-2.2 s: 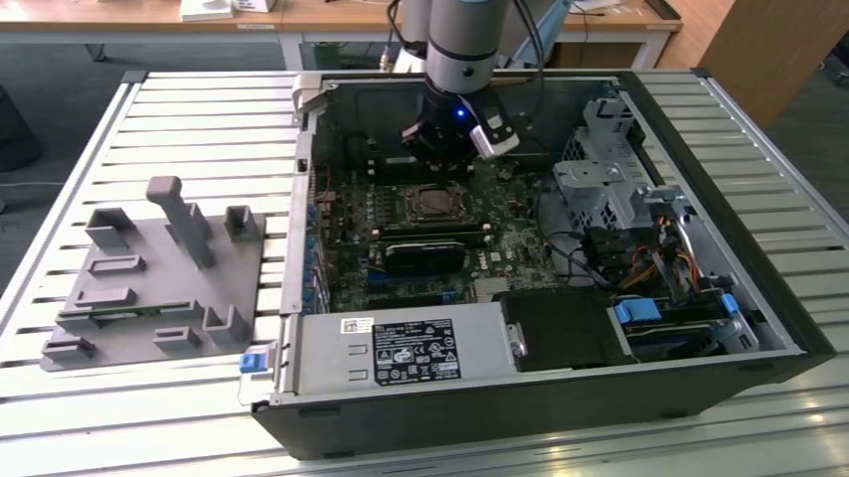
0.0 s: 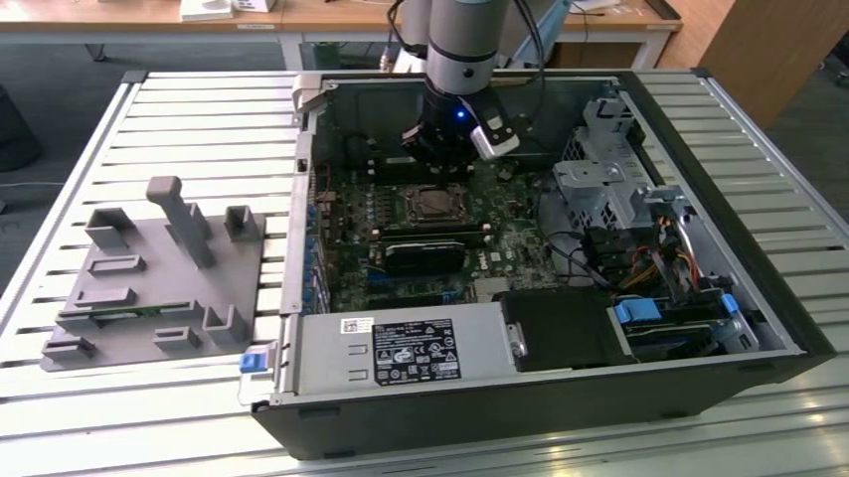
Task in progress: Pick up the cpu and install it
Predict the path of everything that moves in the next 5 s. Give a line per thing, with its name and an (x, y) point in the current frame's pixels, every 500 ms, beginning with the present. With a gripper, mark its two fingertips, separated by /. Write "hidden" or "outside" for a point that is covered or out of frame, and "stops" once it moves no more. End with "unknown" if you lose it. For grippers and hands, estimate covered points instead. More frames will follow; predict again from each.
gripper: (441, 196)/(440, 196) (441, 193)/(441, 193) (442, 190)/(441, 190) (442, 192)/(442, 192) (444, 192)/(443, 192) (445, 192)/(445, 192) (446, 192)/(445, 192) (446, 193)/(446, 193) (447, 193)/(446, 193) (448, 183)/(448, 183) (449, 173)/(449, 174)

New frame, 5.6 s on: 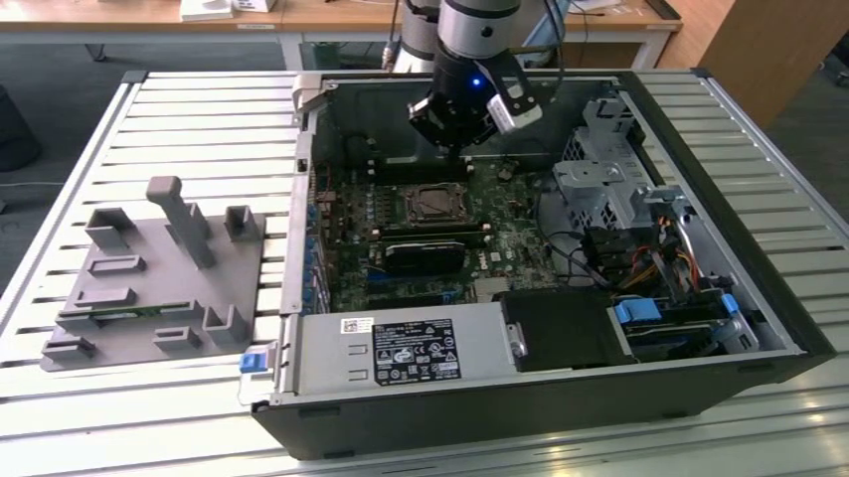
gripper: (451, 180)/(450, 180) (453, 191)/(452, 191) (452, 197)/(451, 197) (452, 205)/(452, 205) (453, 213)/(452, 213) (443, 215)/(442, 215) (442, 222)/(441, 222) (432, 225)/(432, 225) (430, 229)/(429, 229) stops

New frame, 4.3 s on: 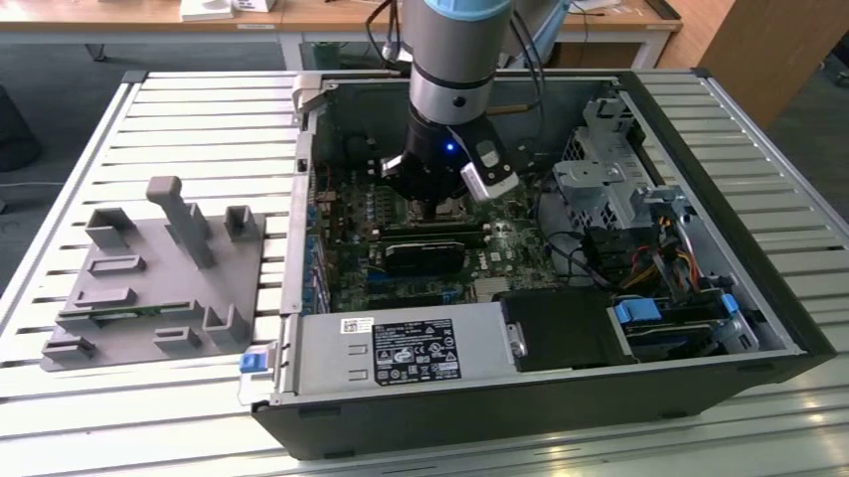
gripper: (430, 232)/(429, 232) (429, 235)/(429, 235) (428, 232)/(428, 232) (427, 234)/(427, 234) (423, 236)/(423, 236) (419, 239)/(419, 239) (417, 237)/(417, 237) (415, 236)/(414, 236) stops

